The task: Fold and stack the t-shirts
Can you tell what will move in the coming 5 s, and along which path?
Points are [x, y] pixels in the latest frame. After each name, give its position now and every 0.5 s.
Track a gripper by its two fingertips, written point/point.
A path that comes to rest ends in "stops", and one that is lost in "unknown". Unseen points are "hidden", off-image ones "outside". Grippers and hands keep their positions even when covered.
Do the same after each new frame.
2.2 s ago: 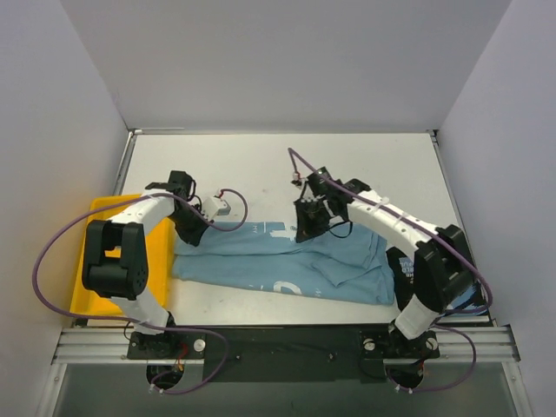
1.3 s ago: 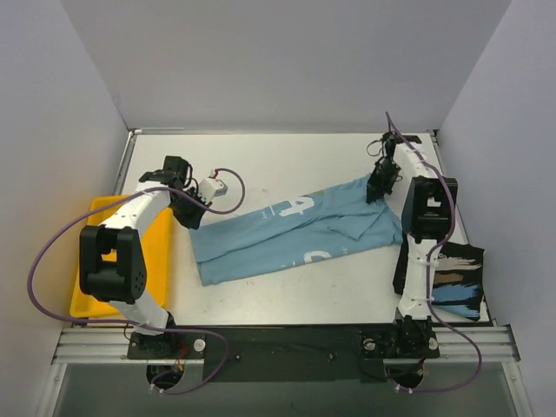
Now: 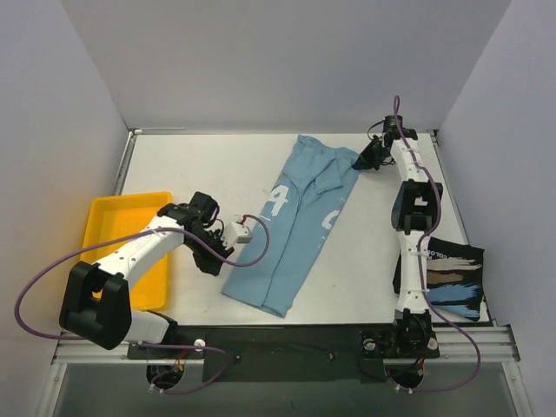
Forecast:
light blue printed t-shirt: [295, 225] [295, 225] [295, 224] [301, 211] [301, 211] [302, 212] [302, 212] [305, 214] [307, 215] [308, 223] [309, 214]
robot's left gripper: [218, 273]/[218, 274] [223, 263]/[225, 268] [234, 270]/[232, 280] [252, 277]/[247, 290] [261, 277]/[249, 297] [272, 276]/[257, 297] [258, 287]/[253, 292] [273, 281]/[256, 298] [272, 294]/[271, 294] [268, 294]/[268, 294] [268, 261]/[268, 261]
robot's right gripper: [352, 166]/[354, 168] [356, 152]/[364, 160] [346, 168]/[349, 173] [337, 139]/[341, 150] [350, 186]/[364, 197] [315, 289]/[332, 295] [320, 294]/[323, 295] [330, 297]/[332, 298] [332, 297]/[335, 298] [331, 304]/[334, 304] [337, 269]/[340, 271]

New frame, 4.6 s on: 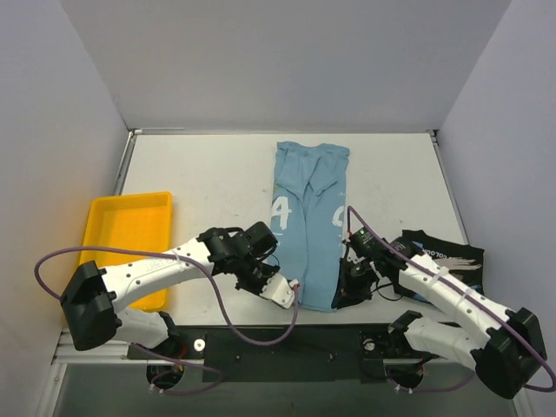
light blue printed t-shirt: [308, 226] [309, 209] [310, 206] [310, 205] [308, 205] [306, 205] [307, 204] [308, 202] [308, 203] [307, 207] [307, 210]
robot's left gripper: [265, 291]/[265, 291] [274, 236]/[274, 236] [282, 205]/[282, 205] [282, 203]/[282, 203] [276, 196]/[279, 203] [280, 188]/[280, 188] [285, 201]/[285, 202] [285, 187]/[288, 193] [280, 233]/[278, 254] [274, 240]/[273, 251] [271, 249]/[271, 249]
robot's right gripper: [332, 306]/[335, 307] [339, 251]/[341, 252] [342, 220]/[345, 221] [344, 218]/[346, 219] [352, 201]/[358, 204] [325, 216]/[327, 217] [327, 205]/[329, 206] [341, 205]/[351, 209] [335, 252]/[351, 260] [332, 257]/[335, 259] [333, 265]/[335, 266]

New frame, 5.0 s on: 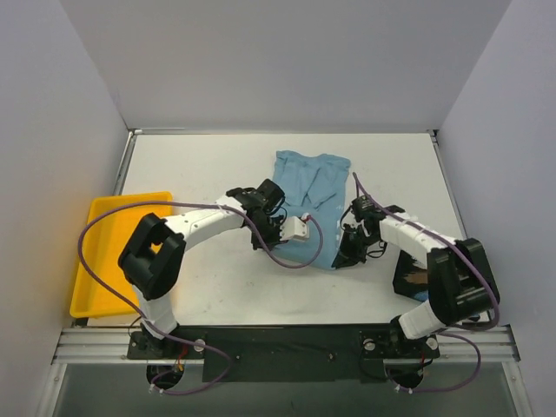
light blue printed t-shirt: [307, 210] [291, 246] [285, 255] [284, 247] [285, 244] [286, 240] stops
robot's left gripper: [271, 250]/[271, 250] [254, 291]/[254, 291] [247, 255]/[247, 255] [253, 217]/[253, 217] [256, 212]/[256, 212] [247, 194]/[251, 196] [263, 224]/[263, 224] [255, 218]/[255, 218] [258, 266]/[258, 266] [256, 253]/[258, 255] [247, 244]/[253, 247]
robot's right gripper: [333, 266]/[335, 268] [333, 305]/[335, 306] [328, 254]/[330, 255] [323, 218]/[326, 219] [322, 211]/[324, 212] [328, 197]/[337, 202] [314, 216]/[316, 216] [320, 210]/[322, 211] [310, 260]/[312, 260] [317, 238]/[336, 245] [311, 228]/[324, 233]

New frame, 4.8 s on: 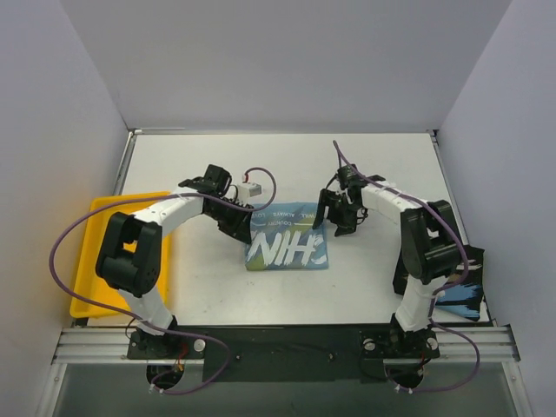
light blue printed t-shirt: [287, 237] [286, 237] [318, 245] [371, 257] [411, 266] [429, 267] [434, 269] [437, 272] [439, 276] [444, 284] [446, 286]
robot's left gripper: [247, 240]/[252, 242] [244, 242]/[250, 244] [234, 217]/[240, 220] [233, 208]/[239, 212] [234, 204]/[240, 208] [235, 201]/[242, 206] [236, 201]/[242, 206] [236, 201]/[243, 206] [233, 202]/[240, 207] [216, 210]/[226, 218] [184, 230]/[198, 234]
robot's right gripper: [314, 228]/[334, 234] [311, 232]/[314, 233] [347, 240]/[349, 240] [399, 247]/[403, 246] [437, 246]/[440, 245] [462, 248]/[465, 248] [482, 264]/[485, 264] [480, 272]/[496, 272] [445, 228]/[473, 233] [383, 225]/[415, 231] [367, 223]/[397, 225]

